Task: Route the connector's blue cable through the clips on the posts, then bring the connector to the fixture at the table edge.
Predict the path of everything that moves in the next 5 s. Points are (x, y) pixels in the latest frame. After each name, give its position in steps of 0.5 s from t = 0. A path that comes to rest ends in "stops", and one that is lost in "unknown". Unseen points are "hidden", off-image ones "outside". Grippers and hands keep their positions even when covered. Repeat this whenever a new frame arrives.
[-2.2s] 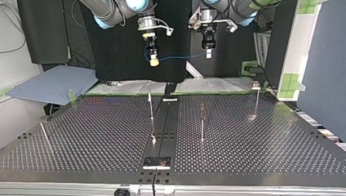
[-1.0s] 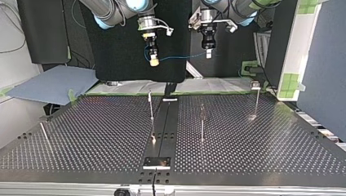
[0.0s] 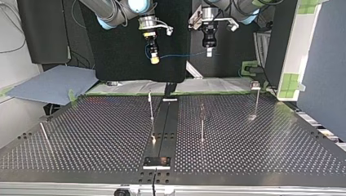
yellow connector: (155, 60) (153, 63) (151, 67) (149, 71) (146, 77) (145, 85) (141, 95) (139, 103) (136, 107) (135, 109) (134, 109)
thin blue cable: (184, 56) (183, 59) (181, 63) (180, 66) (180, 74) (181, 82) (181, 88) (181, 95) (181, 102) (182, 107) (182, 107)
robot's left gripper: (209, 55) (209, 55) (209, 55) (202, 55) (208, 64) (209, 78) (213, 81) (219, 92) (219, 104) (221, 108) (221, 111)
robot's right gripper: (155, 60) (155, 60) (155, 60) (149, 72) (146, 78) (145, 85) (143, 95) (140, 103) (137, 108) stops

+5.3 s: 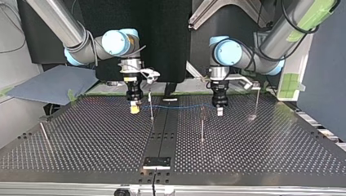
robot's left gripper: (220, 114) (221, 120) (221, 123) (224, 120) (219, 114) (216, 106) (213, 103) (214, 102) (211, 101) stops

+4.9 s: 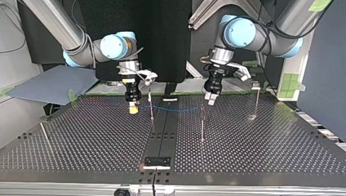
robot's left gripper: (209, 101) (206, 101) (190, 102) (185, 103) (186, 108) (189, 114) (191, 115) (195, 116) (191, 116) (193, 116) (191, 115)

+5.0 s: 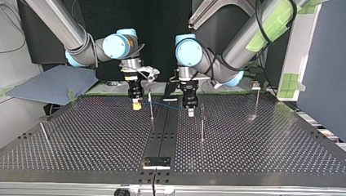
yellow connector: (137, 107) (135, 103) (133, 99) (133, 95) (133, 91) (134, 88) (132, 89) (130, 91) (127, 92) (123, 93) (118, 95)
thin blue cable: (183, 109) (181, 102) (180, 95) (180, 91) (179, 88) (179, 86) (179, 86) (179, 87) (178, 87) (177, 88) (175, 90)
robot's left gripper: (191, 115) (185, 107) (182, 98) (179, 95) (176, 90) (175, 89) (172, 88) (171, 88) (170, 88) (170, 89) (169, 93)
robot's right gripper: (138, 104) (137, 102) (134, 96) (133, 92) (131, 90) (135, 85) (132, 87) (130, 90) (129, 91) (124, 92) (119, 94)

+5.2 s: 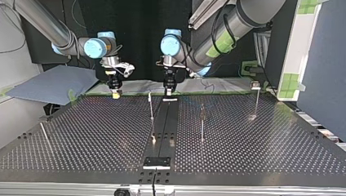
thin blue cable: (174, 92) (172, 90) (172, 93) (172, 95) (172, 97) (172, 100) (171, 102) (171, 103) (171, 102) (170, 100) (170, 99)
robot's left gripper: (169, 94) (168, 91) (169, 94) (167, 97) (167, 98) (167, 102) (169, 105) (170, 106) (168, 102) (161, 98) (158, 94)

